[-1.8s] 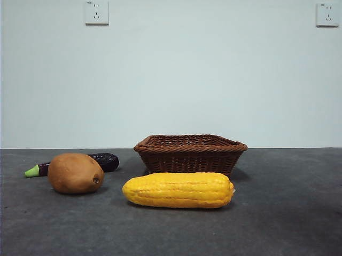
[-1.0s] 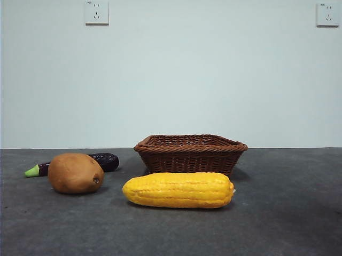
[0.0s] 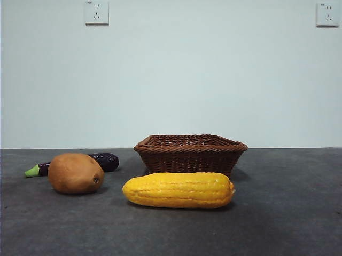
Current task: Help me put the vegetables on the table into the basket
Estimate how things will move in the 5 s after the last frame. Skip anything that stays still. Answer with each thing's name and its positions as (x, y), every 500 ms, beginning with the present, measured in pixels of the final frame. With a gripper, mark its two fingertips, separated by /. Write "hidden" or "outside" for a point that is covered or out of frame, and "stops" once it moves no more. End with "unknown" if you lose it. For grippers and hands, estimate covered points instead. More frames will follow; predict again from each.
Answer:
brown wicker basket: (191, 155) (191, 155) (191, 155) (191, 155) (191, 155) (191, 155) (191, 155) (191, 155) (191, 155) (202, 147) (246, 64)
right gripper: outside outside outside outside outside (245, 26)/(284, 51) (217, 97)/(253, 112) (208, 137)/(244, 148) (217, 152)/(234, 157) (222, 138)/(229, 141) (258, 54)/(264, 56)

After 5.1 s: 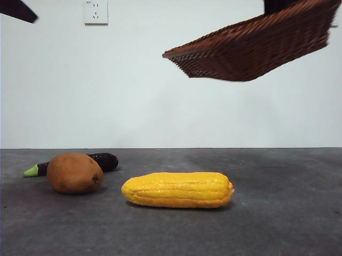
brown wicker basket: (256, 43) (285, 74) (297, 86) (309, 64) (309, 49) (309, 46) (310, 66) (282, 113) (272, 129) (270, 127) (270, 130)
yellow corn cob: (178, 190) (178, 190) (178, 190) (178, 190) (178, 190) (176, 193) (131, 70) (151, 18) (206, 44) (233, 88) (241, 108)
left gripper: (37, 18)/(34, 22) (107, 55)/(103, 66) (169, 108)/(160, 110) (189, 173)/(178, 161) (191, 202)/(180, 185) (189, 200)/(182, 188) (146, 70)/(139, 67) outside (254, 58)/(233, 59) (268, 91)/(233, 83) (285, 65)/(224, 89)
right gripper: (267, 33)/(273, 35) (321, 61)/(323, 63) (341, 72)/(341, 74) outside outside outside outside (294, 108)/(300, 110) (289, 106)/(295, 109) (283, 105)/(289, 108) (281, 108)/(287, 110)

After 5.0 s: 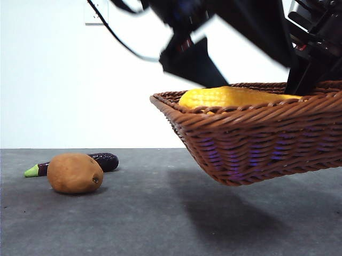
brown wicker basket: (270, 130) (268, 128) (267, 133) (266, 136) (267, 138) (256, 157) (227, 157) (219, 154) (215, 134) (243, 77) (263, 48)
yellow corn cob: (240, 107) (250, 124) (265, 132) (275, 137) (276, 137) (249, 153) (203, 150) (192, 146) (186, 124) hidden hidden
brown potato: (75, 173) (75, 173) (75, 173) (75, 173) (82, 154) (102, 43) (151, 99) (162, 130) (157, 111) hidden (235, 29)
left gripper: (293, 66)/(231, 91) (98, 46)/(49, 55) (98, 121)/(40, 129) (98, 170)/(39, 178) (105, 153)/(58, 161) (123, 38)/(85, 52) (178, 97)/(135, 106) (196, 111)/(148, 127) (94, 71)/(63, 74) (79, 124)/(70, 121) (93, 158)/(88, 155)
right gripper: (281, 108)/(287, 110) (277, 108)/(284, 110) (279, 109)/(285, 112) (279, 110)/(286, 113) (280, 111)/(287, 114) (268, 132)/(274, 135) (240, 132)/(246, 135) (233, 130)/(240, 133) (228, 114)/(235, 116) (255, 68)/(261, 71) (283, 49)/(290, 51)

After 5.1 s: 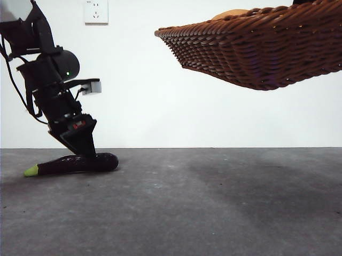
brown wicker basket: (266, 44) (266, 50) (254, 72) (206, 67) (197, 69) (191, 90) (214, 96) (279, 108) (286, 161) (287, 167) (287, 167)
yellow corn cob: hidden hidden hidden hidden hidden hidden (208, 93) (268, 104) (274, 158) (275, 164) (275, 164)
brown potato: (235, 29) (235, 36) (229, 61) hidden hidden hidden (180, 87) (238, 101) (245, 153) (253, 154) (253, 154)
purple eggplant: (74, 164) (73, 148) (72, 67) (113, 29) hidden hidden (206, 84) (261, 96) (266, 149) (271, 157) (271, 157)
left gripper: (95, 162)/(90, 158) (88, 154)/(86, 148) (87, 73)/(85, 67) (130, 37)/(126, 32) (172, 43)/(145, 47) (154, 7)/(117, 9) outside outside outside outside outside
right gripper: (289, 47)/(295, 50) (287, 50)/(293, 53) (274, 59)/(281, 62) (246, 56)/(252, 59) (234, 58)/(240, 61) (210, 77)/(216, 80) (231, 84)/(237, 86) (291, 97)/(297, 99) (295, 149)/(300, 151) (304, 164)/(310, 166) (299, 106)/(334, 116)

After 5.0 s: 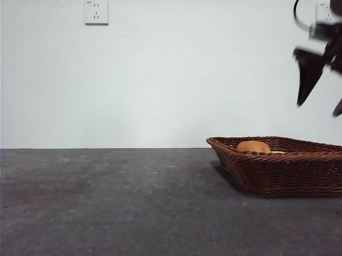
right gripper: (299, 106)/(334, 116) outside outside outside outside outside (338, 22)/(341, 35) (338, 22)/(341, 35) (338, 22)/(341, 35) outside outside

